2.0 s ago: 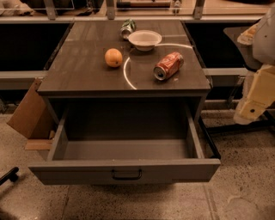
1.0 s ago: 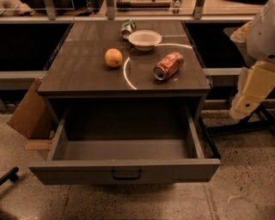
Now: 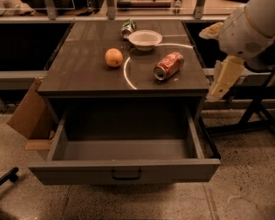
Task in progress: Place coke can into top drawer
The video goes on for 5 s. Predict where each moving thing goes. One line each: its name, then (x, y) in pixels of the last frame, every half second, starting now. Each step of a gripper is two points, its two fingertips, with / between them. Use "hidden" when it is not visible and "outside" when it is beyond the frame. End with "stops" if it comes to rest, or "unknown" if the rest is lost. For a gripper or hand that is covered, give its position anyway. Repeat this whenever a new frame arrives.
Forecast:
robot gripper with yellow fingers: (211, 100)/(201, 34) (201, 96)/(189, 37) (194, 94)/(181, 39) (195, 91)/(178, 39) (194, 89)/(174, 39) (188, 85)/(169, 39) (182, 83)/(165, 40) (179, 84)/(164, 44) (177, 86)/(162, 49) (171, 80)/(163, 59) (171, 78)/(163, 59)

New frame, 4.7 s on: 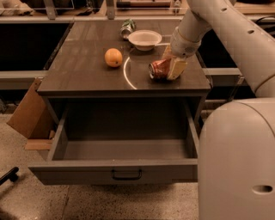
red coke can: (166, 68) (166, 68) (164, 73) (160, 80) (157, 87) (154, 87) (150, 97) (146, 106) (147, 110) (148, 115) (150, 120)
robot gripper with yellow fingers: (171, 79)/(163, 59) (171, 78)/(163, 59) (168, 84)/(161, 63) (164, 92)/(159, 70) (160, 100)/(156, 76) (155, 102)/(154, 77) (149, 111)/(150, 87) (145, 120)/(147, 97) (146, 124)/(147, 100) (147, 128)/(149, 106) (148, 132)/(150, 111)

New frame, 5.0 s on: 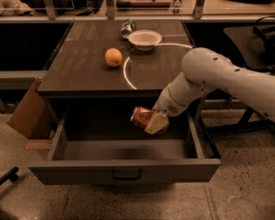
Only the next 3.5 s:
red coke can: (150, 120) (150, 124) (150, 126) (148, 128) (147, 129) (149, 132) (153, 139) (156, 144)
robot gripper with yellow fingers: (148, 132)/(150, 111) (148, 135)/(151, 115) (147, 138)/(150, 118) (145, 139)/(149, 119) (144, 139)/(148, 120) (144, 141)/(149, 119) (145, 146)/(152, 117) (147, 150)/(159, 114)

